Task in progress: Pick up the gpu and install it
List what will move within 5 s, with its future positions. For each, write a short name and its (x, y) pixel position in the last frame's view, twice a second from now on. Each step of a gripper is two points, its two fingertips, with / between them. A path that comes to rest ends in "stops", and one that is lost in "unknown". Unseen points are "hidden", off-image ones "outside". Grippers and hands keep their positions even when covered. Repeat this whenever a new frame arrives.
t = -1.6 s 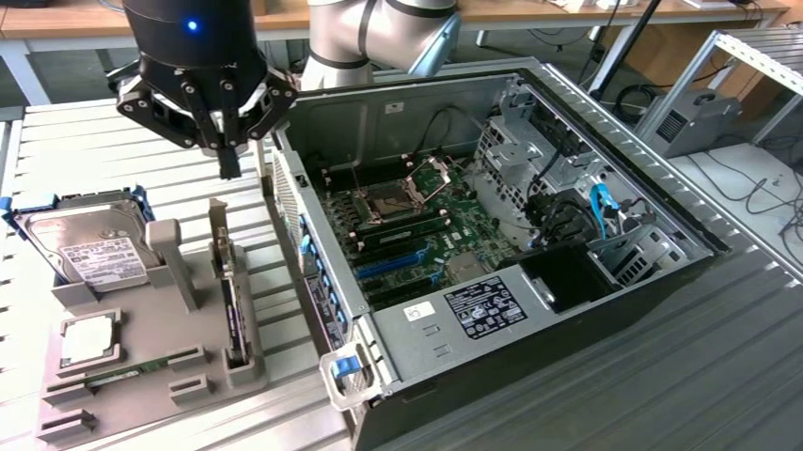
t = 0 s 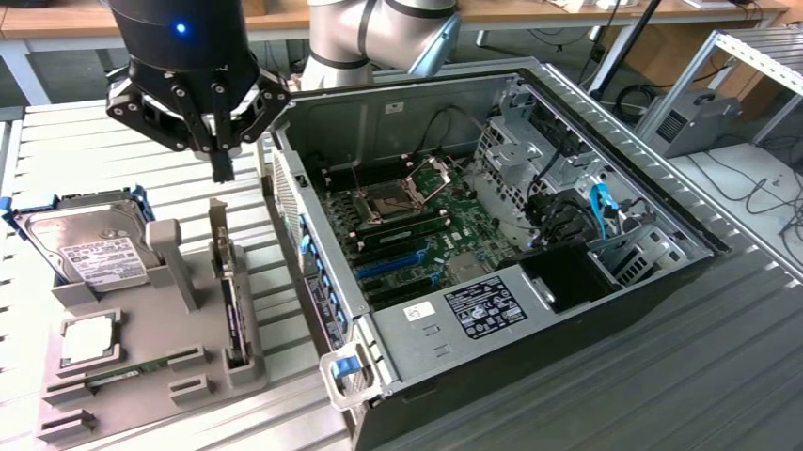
gripper: (225, 177)/(224, 177) (223, 178)/(222, 178) (221, 179)/(220, 179) (219, 180)/(218, 180) (217, 181)/(216, 181) (212, 186)/(211, 186) (214, 203)/(213, 203) (216, 212)/(215, 212) stops

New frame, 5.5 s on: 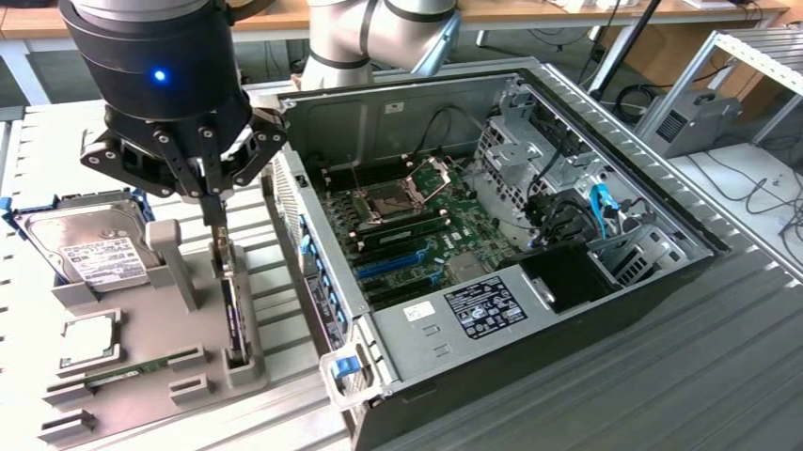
gripper: (218, 219)/(217, 219) (218, 221)/(218, 221) (219, 223)/(218, 223) (219, 225)/(219, 226) (220, 226)/(219, 226) (220, 226)/(219, 226) (222, 225)/(217, 226) (236, 222)/(202, 229) stops

